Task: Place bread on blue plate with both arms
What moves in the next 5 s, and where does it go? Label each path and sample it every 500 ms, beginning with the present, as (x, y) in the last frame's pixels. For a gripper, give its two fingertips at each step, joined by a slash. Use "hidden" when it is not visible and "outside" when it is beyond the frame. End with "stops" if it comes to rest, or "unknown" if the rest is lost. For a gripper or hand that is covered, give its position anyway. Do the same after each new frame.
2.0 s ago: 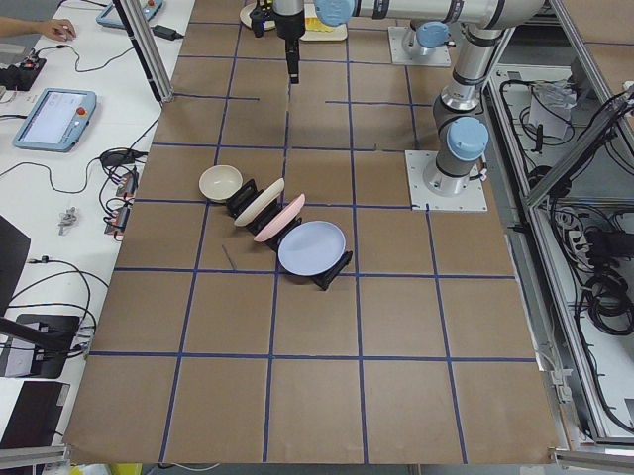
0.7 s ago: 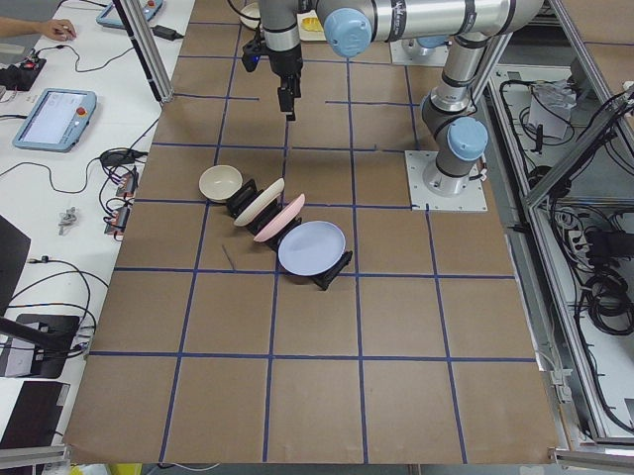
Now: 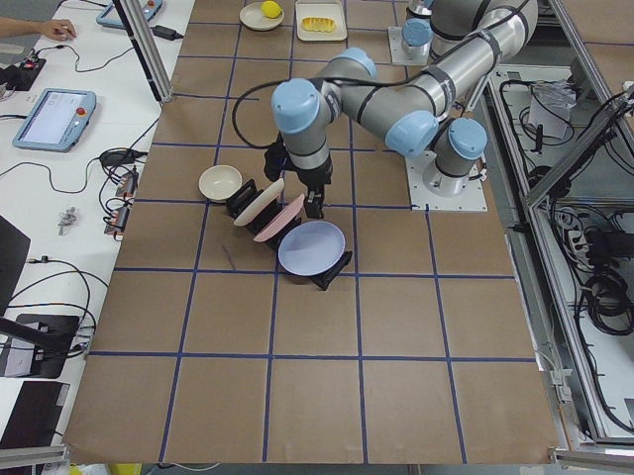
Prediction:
blue plate: (311, 248) (311, 248) (311, 248) (311, 248) (313, 244) (315, 240) (323, 228) (333, 183) (343, 139) (317, 116) (305, 98)
robot's left gripper: (320, 216)/(327, 185) (309, 264)/(317, 232) (294, 279)/(302, 249) (291, 284)/(299, 255) (296, 280)/(302, 260) (299, 271)/(299, 268) (310, 250)/(310, 247) (337, 206)/(338, 202) (326, 161)/(326, 157) (301, 125)/(301, 122) (295, 106)/(295, 104)
robot's right gripper: outside (318, 11)/outside (318, 17)/(319, 6) (315, 24)/(317, 13) (315, 28)/(317, 18) (317, 29)/(318, 21) (317, 25)/(317, 23) (318, 13)/(318, 11) outside outside outside

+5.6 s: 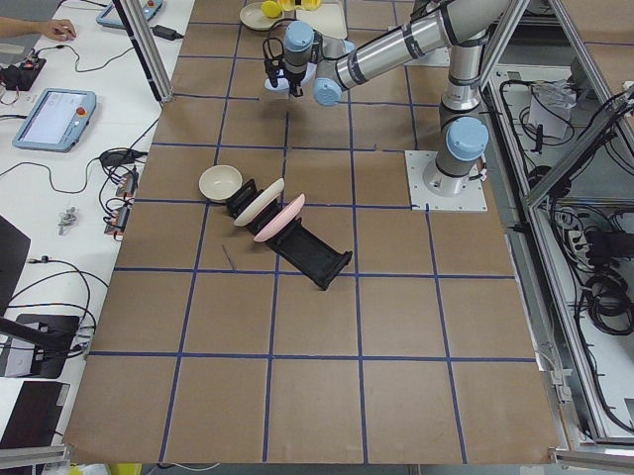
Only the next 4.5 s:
blue plate: (290, 77) (292, 90) (293, 100) stops
yellow bread: (299, 2) (299, 18) (298, 40) (294, 77) (293, 91) (293, 101) stops
robot's left gripper: (293, 92)/(292, 90) (288, 107)/(285, 92) (280, 120)/(279, 98) (281, 96)/(282, 74) (293, 83)/(291, 62) (296, 87)/(292, 66) (297, 82)/(293, 61) (307, 85)/(302, 64) (308, 87)/(303, 66) (302, 83)/(298, 63)
robot's right gripper: (298, 6)/(298, 4) (299, 24)/(299, 22) (297, 47)/(296, 45) (293, 82)/(293, 80) (292, 90)/(292, 88) (292, 94)/(291, 83) (284, 72)/(282, 56) (286, 7)/outside outside outside

